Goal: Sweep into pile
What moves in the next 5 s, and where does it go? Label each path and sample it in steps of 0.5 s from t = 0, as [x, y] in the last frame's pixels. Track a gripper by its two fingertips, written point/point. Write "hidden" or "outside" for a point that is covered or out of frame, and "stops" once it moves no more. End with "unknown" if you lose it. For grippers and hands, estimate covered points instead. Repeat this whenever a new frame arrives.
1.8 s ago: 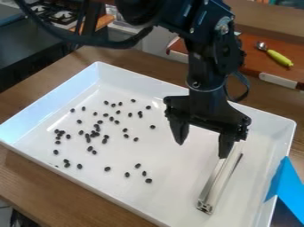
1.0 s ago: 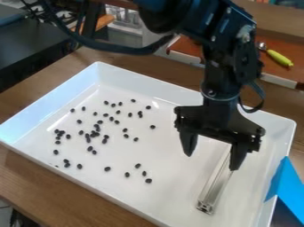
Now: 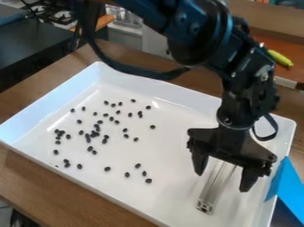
silver aluminum bar: [221, 177] [215, 176] [203, 173] [180, 164] [148, 151] [93, 133] [45, 124] [79, 113] [135, 124] [152, 130] [143, 124]
black beans: [100, 137] [100, 137] [100, 137] [100, 137] [98, 136] [80, 129] [63, 124] stops
black robot gripper: [199, 175]/[244, 191] [198, 178]/[227, 188] [188, 175]/[207, 183] [164, 165]/[181, 172] [132, 151]/[146, 157] [77, 132]/[90, 138] [28, 124]/[40, 129] [62, 114]/[76, 118] [119, 124]/[135, 127] [137, 132]/[152, 135] [129, 126]/[144, 128]

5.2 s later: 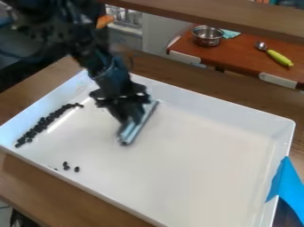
silver aluminum bar: [138, 121] [101, 114] [84, 109] [81, 113] [136, 147] [135, 160] [97, 151] [64, 141] [39, 129] [52, 122] [99, 111]
black beans: [63, 124] [57, 124] [54, 124] [52, 124] [52, 124] [52, 124] [50, 125] [46, 126] [42, 125] stops
black robot gripper: [123, 122]/[138, 124] [86, 116]/[100, 118] [69, 112]/[82, 113] [66, 116]/[79, 117] [121, 149]/[135, 153] [118, 162]/[132, 167] [80, 154]/[93, 159] [47, 144]/[59, 149] [23, 133]/[35, 138] [36, 124]/[50, 127] [87, 115]/[101, 113]

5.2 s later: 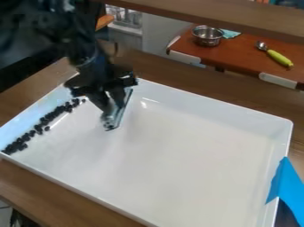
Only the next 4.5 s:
silver aluminum bar: [118, 107] [118, 99] [115, 102] [111, 106] [88, 118] [67, 128] [60, 122] [92, 129] [149, 146] [194, 160]
black beans: [41, 126] [41, 126] [41, 125] [42, 125] [40, 126] [34, 131] [30, 137] [29, 139] stops
black robot gripper: [107, 111]/[121, 107] [108, 105]/[125, 99] [107, 108]/[123, 102] [104, 111]/[119, 105] [79, 123]/[96, 117] [57, 133]/[75, 126] [49, 130]/[69, 121] [81, 136]/[102, 129] [137, 150]/[160, 149] [181, 161]/[207, 165]

